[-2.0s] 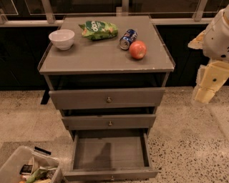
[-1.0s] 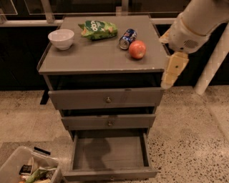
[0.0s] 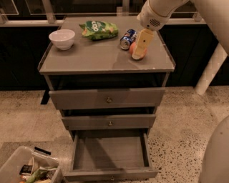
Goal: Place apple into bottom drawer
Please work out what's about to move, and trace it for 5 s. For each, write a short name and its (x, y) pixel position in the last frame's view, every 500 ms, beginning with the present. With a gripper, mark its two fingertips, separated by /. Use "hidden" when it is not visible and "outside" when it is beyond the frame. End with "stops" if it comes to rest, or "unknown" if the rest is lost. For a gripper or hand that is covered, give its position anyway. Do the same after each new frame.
red apple: (138, 50) (138, 50) (138, 50) (138, 50) (138, 50) (138, 50) (138, 50) (135, 53) stops
robot gripper: (136, 57)/(140, 39) (136, 56)/(140, 38) (138, 54)/(142, 37) (140, 53)/(143, 36) (138, 58)/(141, 41) (135, 65)/(138, 47) (135, 64)/(138, 47) (135, 61)/(137, 50) (135, 61)/(136, 50) (135, 62)/(136, 50) (135, 63)/(137, 51)

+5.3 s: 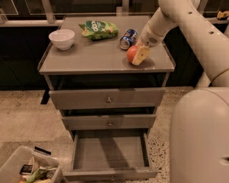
red apple: (136, 55) (148, 61) (161, 66) (170, 81) (172, 87) (168, 117) (161, 136) (155, 146) (154, 148) (155, 148) (156, 144)
robot gripper: (135, 64)/(137, 51) (149, 72)/(150, 54) (162, 80)/(162, 57) (172, 95)/(168, 72) (174, 101)/(171, 77) (172, 131)/(167, 105) (165, 149)/(160, 124) (158, 159)/(153, 135) (157, 162)/(152, 138) (156, 162)/(152, 139) (156, 157)/(153, 135)

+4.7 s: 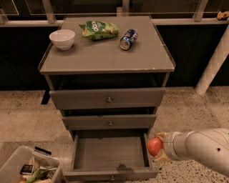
red apple: (156, 147) (156, 143) (152, 136) (149, 131) (148, 133) (147, 139) (142, 153) (140, 160) (138, 160) (129, 163) (126, 164)
robot gripper: (157, 159)/(154, 138) (155, 155)/(153, 134) (151, 147)/(151, 128) (148, 140)/(148, 124) (147, 143)/(148, 127) (145, 148)/(146, 133) (140, 161)/(142, 147) (138, 169)/(139, 154) (136, 168)/(137, 154) (127, 171)/(129, 158) (125, 172)/(126, 159)

